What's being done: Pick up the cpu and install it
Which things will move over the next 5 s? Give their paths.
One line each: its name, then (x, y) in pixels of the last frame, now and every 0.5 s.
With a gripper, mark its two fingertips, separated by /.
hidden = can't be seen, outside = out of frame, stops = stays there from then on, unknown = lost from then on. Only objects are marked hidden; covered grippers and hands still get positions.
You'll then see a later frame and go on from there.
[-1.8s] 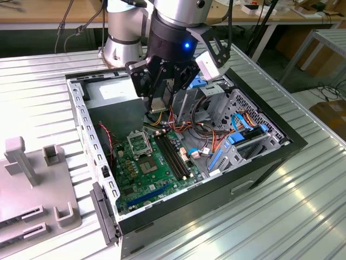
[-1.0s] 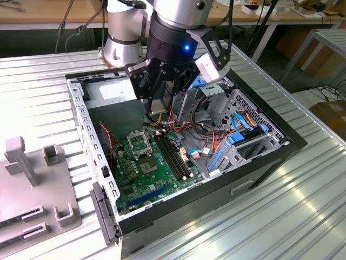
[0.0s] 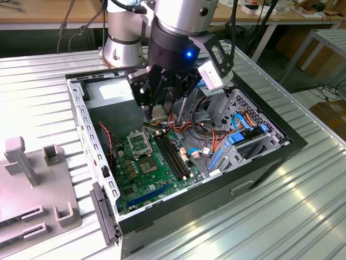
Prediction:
square silver CPU: (158, 113) (159, 115) (159, 116) (159, 116) (159, 117) (159, 119) (158, 124) (157, 127) (156, 130) (156, 133) (155, 136)
gripper: (165, 112)/(148, 116) (166, 116)/(149, 120) (166, 116)/(149, 120) (166, 116)/(149, 120) (166, 117)/(149, 121) (165, 121)/(148, 125) (164, 124)/(148, 128) (163, 127)/(147, 131) (163, 130)/(146, 134) (162, 133)/(146, 137) (161, 136)/(145, 141)

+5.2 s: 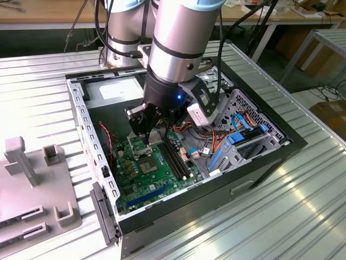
square silver CPU: (155, 137) (154, 140) (153, 142) (152, 146) (151, 149) (150, 152) (150, 154) (150, 156) (150, 159) stops
gripper: (161, 137)/(145, 142) (160, 140)/(144, 144) (159, 143)/(143, 147) (157, 146)/(142, 151) (156, 149)/(142, 154) (156, 151)/(142, 156) (156, 153)/(142, 158) (156, 156)/(141, 161) (155, 158)/(141, 163) stops

